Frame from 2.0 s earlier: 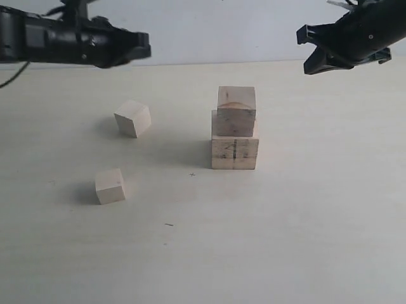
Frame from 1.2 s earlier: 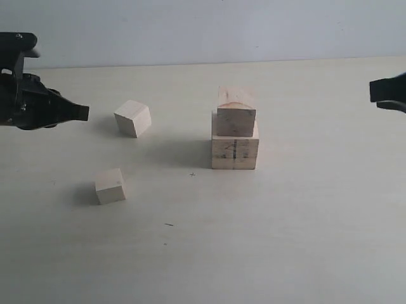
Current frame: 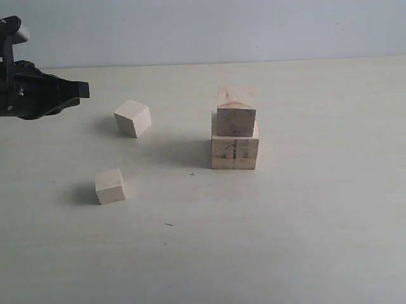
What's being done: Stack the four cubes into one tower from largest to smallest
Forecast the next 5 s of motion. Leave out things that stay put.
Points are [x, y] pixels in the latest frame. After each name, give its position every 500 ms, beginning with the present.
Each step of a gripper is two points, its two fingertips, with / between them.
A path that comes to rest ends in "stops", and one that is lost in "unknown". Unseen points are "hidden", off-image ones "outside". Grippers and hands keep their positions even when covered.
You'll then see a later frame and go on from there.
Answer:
medium pale wooden cube: [133, 118] [133, 118] [133, 118] [134, 117] [137, 112] [159, 18] [254, 23] [253, 60] [242, 63] [233, 71] [236, 77]
robot's left gripper: [73, 91]/[73, 91] [81, 79]/[119, 82] [108, 80]/[142, 90] [125, 100]/[156, 115] [129, 95]/[150, 104] outside outside/[267, 6] [254, 40]/[260, 66] [246, 42]/[251, 67] [241, 48]/[247, 72] [242, 56]/[247, 80]

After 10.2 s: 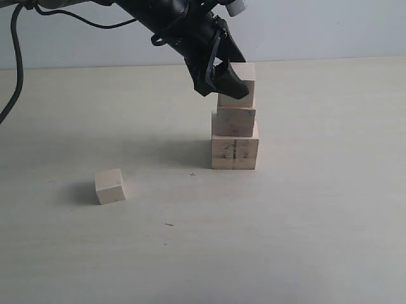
smallest pale wooden cube: [110, 186] [110, 186] [110, 186] [110, 186] [110, 186] [110, 186] [109, 176] [104, 125] [101, 95] [239, 1] [237, 31]
robot's left gripper: [241, 55]/[245, 85] [242, 40]/[247, 71] outside [31, 33]/[32, 33] [66, 162]/[67, 199] [95, 147]/[113, 181] [104, 167]/[118, 194] [105, 163]/[114, 181] outside outside [227, 11]/[233, 34]

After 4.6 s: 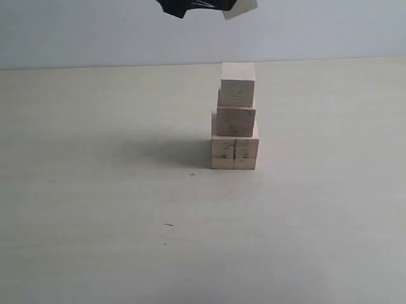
smallest pale wooden cube: [239, 1] [237, 39] [239, 40] [241, 42] [243, 46] [242, 53] [242, 55] stops
robot's left gripper: outside [228, 15]/[234, 38] [230, 27]/[236, 48] [234, 23]/[240, 45] [235, 19]/[241, 41] [234, 24]/[240, 46] [234, 32]/[239, 54] [234, 32]/[239, 54] [234, 31]/[239, 55] [234, 20]/[240, 44] [235, 24]/[241, 48]

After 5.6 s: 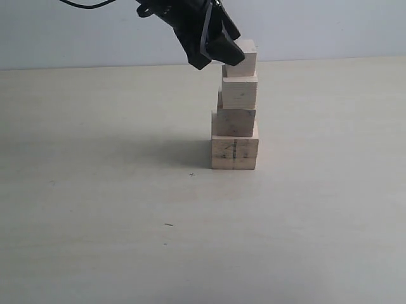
smallest pale wooden cube: [241, 58] [243, 54] [244, 49] [244, 48] [240, 47] [243, 54] [243, 57] [242, 59] stops
robot's left gripper: [235, 26]/[241, 49] [235, 17]/[241, 41] [238, 15]/[243, 39] [238, 14]/[243, 38] [235, 14]/[240, 38] [237, 20]/[243, 45] [240, 22]/[245, 47] [238, 26]/[242, 51] [238, 27]/[242, 52] [236, 20]/[243, 61] outside/[244, 42]

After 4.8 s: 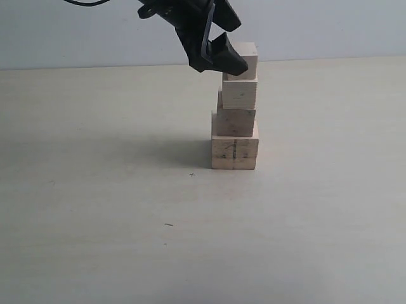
robot's left gripper: [236, 15]/[244, 58] outside outside outside stops

